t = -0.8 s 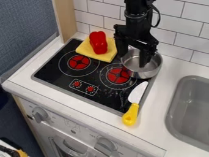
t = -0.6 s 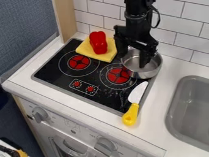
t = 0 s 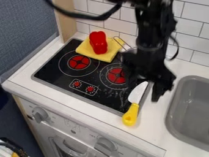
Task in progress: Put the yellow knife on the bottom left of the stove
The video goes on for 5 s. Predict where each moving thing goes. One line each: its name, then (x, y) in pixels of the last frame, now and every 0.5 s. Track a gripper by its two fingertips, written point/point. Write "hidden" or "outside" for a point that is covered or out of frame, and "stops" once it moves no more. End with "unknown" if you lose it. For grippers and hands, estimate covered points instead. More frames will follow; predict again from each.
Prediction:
toy knife with yellow handle: (135, 104) (135, 104) (135, 104) (135, 104) (124, 99) (96, 85) (67, 72) (57, 68) (59, 69) (56, 69) (54, 68)
black robot gripper: (129, 89)/(154, 101) (122, 105)/(148, 119) (117, 118)/(143, 132) (118, 120)/(138, 130) (107, 113)/(123, 122) (78, 100)/(93, 108) (49, 87)/(63, 94) (39, 81)/(52, 88) (42, 81)/(54, 86) (42, 76)/(56, 82) (43, 70)/(58, 77)

